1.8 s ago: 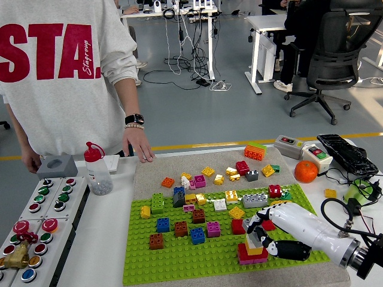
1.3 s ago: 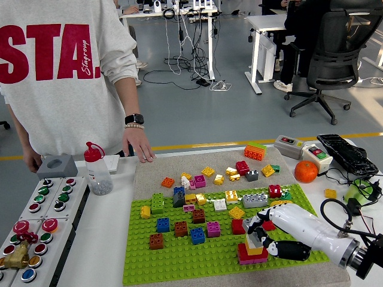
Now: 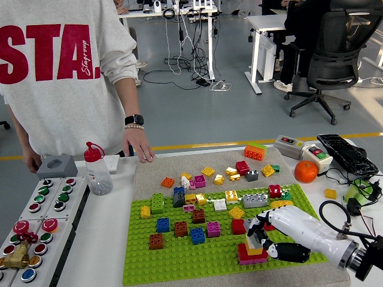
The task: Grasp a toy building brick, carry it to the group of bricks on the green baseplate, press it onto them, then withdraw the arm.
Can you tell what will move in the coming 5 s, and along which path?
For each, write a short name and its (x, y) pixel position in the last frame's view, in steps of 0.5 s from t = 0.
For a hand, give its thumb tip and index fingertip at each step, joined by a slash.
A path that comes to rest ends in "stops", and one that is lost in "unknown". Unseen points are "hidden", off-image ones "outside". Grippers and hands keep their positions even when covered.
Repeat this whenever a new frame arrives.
human hand with watch on the right: (127, 155)/(143, 161) (127, 155)/(143, 161) (137, 152)/(148, 161) (169, 155)/(178, 161) (206, 177)/(224, 186) (211, 179)/(226, 190) stops
human hand on the left: (41, 167)/(38, 172) (41, 167)/(38, 172) (42, 164)/(39, 170) (82, 157)/(79, 161) (86, 149)/(84, 154) (119, 150)/(116, 155) (127, 148)/(125, 152) (127, 148)/(125, 152) (127, 148)/(125, 151) (127, 148)/(125, 151) (107, 98)/(116, 107)

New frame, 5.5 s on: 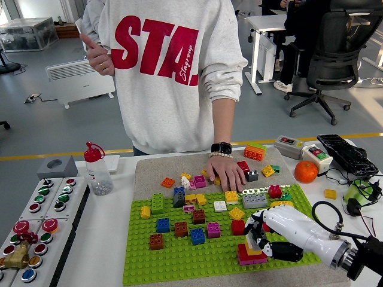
human hand on the left: (81, 35)/(104, 51) (93, 84)/(112, 96) (110, 112)/(124, 119) (112, 125)/(126, 128) (110, 127)/(125, 129) (110, 128)/(125, 130) (109, 128)/(124, 130) (99, 118)/(114, 124) (87, 109)/(101, 119) (90, 117)/(105, 125) (93, 121)/(108, 129)

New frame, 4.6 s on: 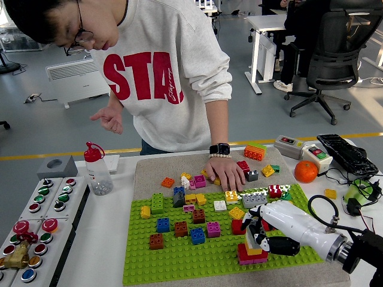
white and black robot hand: (251, 226)/(242, 229) (250, 227)/(241, 230) (250, 227)/(241, 230) (251, 220)/(242, 222) (260, 207)/(250, 209) (294, 182)/(287, 168) (323, 164)/(312, 143) (353, 159)/(346, 140) (378, 160)/(382, 143) outside outside
human hand with watch on the right: (212, 180)/(226, 190) (212, 180)/(226, 190) (212, 181)/(226, 190) (211, 174)/(226, 189) (210, 166)/(226, 187) (176, 141)/(187, 154) outside outside outside outside outside
human hand on the left: (90, 118)/(105, 126) (93, 122)/(108, 130) (73, 58)/(83, 74) outside outside outside outside outside outside outside outside

